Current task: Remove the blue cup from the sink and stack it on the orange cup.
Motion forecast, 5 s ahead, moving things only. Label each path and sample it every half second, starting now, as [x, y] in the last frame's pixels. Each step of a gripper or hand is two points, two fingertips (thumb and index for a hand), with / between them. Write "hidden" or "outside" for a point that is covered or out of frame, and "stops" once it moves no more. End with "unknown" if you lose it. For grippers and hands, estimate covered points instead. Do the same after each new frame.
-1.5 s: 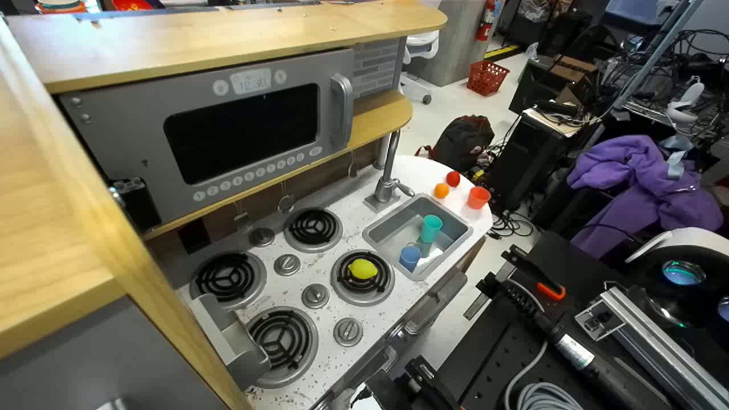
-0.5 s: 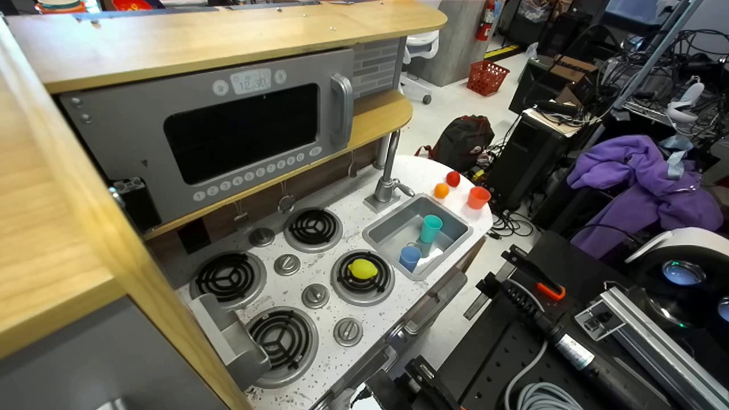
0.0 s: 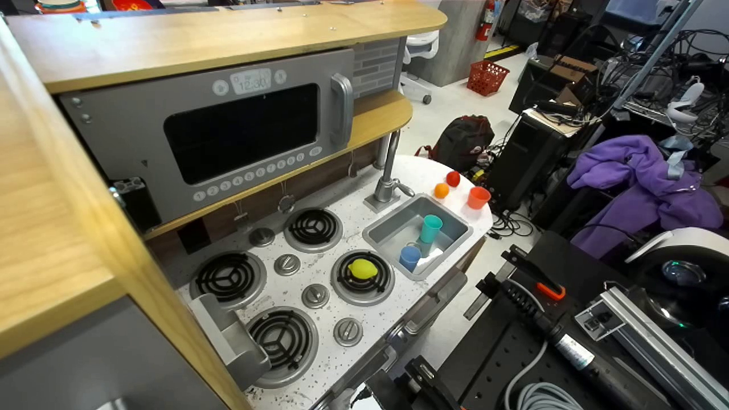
gripper: outside [719, 34]/[689, 51] [604, 127]/[587, 153] [546, 167]/[530, 194] [500, 187]/[481, 211] [473, 200]/[453, 223] [462, 211]/[443, 233] [452, 220]/[433, 243] [443, 228]/[424, 250] [436, 232]/[418, 255] [429, 232]/[410, 254]

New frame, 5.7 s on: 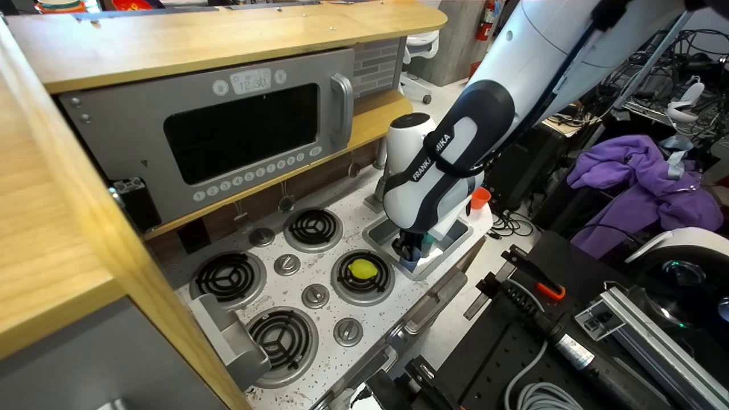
blue cup: [410, 257] [413, 258] [421, 251] [440, 221] [461, 181] [485, 151] [493, 158] [488, 172] [481, 186] stops
human hand: outside outside outside outside outside outside [723, 190]/[706, 199] [721, 193]/[700, 203] [717, 195]/[693, 208] outside outside
gripper: [418, 250]/[409, 261] [413, 255]/[412, 257] [428, 249]/[427, 250] [447, 222]/[446, 223] [465, 173]/[463, 173] [492, 154]/[490, 154] [501, 160]/[499, 160] [495, 178]/[493, 178] [490, 188]/[488, 187] [493, 188]/[477, 187] [496, 182]/[467, 180]

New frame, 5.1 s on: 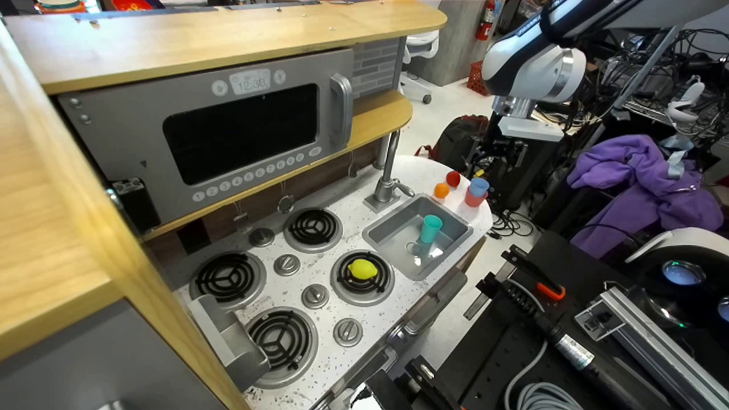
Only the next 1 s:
gripper: [499, 179]/[470, 177] [510, 173]/[483, 177] [475, 186]/[453, 203]

